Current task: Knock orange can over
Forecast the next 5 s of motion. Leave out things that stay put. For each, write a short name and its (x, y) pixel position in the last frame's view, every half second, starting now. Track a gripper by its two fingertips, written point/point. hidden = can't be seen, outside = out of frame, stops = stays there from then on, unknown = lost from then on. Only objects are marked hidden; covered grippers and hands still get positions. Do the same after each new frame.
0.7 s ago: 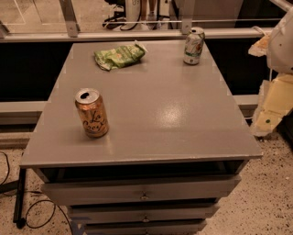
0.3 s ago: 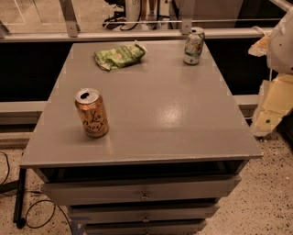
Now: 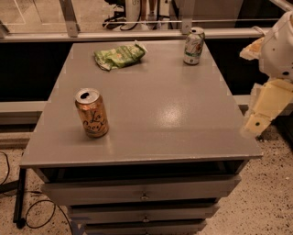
orange La Croix can: (92, 113) (92, 113) (92, 113) (92, 113) (92, 113) (92, 113) (92, 113) (93, 111) (94, 109) (115, 92) (139, 70)
robot gripper: (246, 134)/(241, 54) (198, 143)/(200, 71) (174, 143)/(181, 74) (173, 141)/(182, 73) (149, 141)/(161, 75) (112, 140)/(128, 79) (76, 140)/(95, 84) (77, 132)/(93, 89) (77, 125)/(91, 95) (102, 106)/(113, 79) (130, 88)/(137, 60)

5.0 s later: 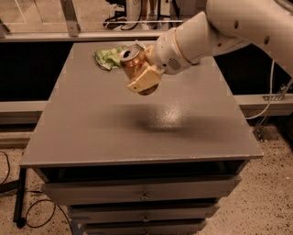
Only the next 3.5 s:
orange La Croix can: (139, 70) (148, 84) (153, 94) (154, 101) (149, 103) (142, 109) (140, 111) (140, 111)
robot gripper: (130, 88)/(137, 60) (145, 102)/(144, 73) (155, 112)/(150, 84) (158, 119)/(152, 90) (154, 123)/(148, 93) (161, 131)/(142, 84) (167, 136)/(149, 83) (173, 140)/(164, 84)

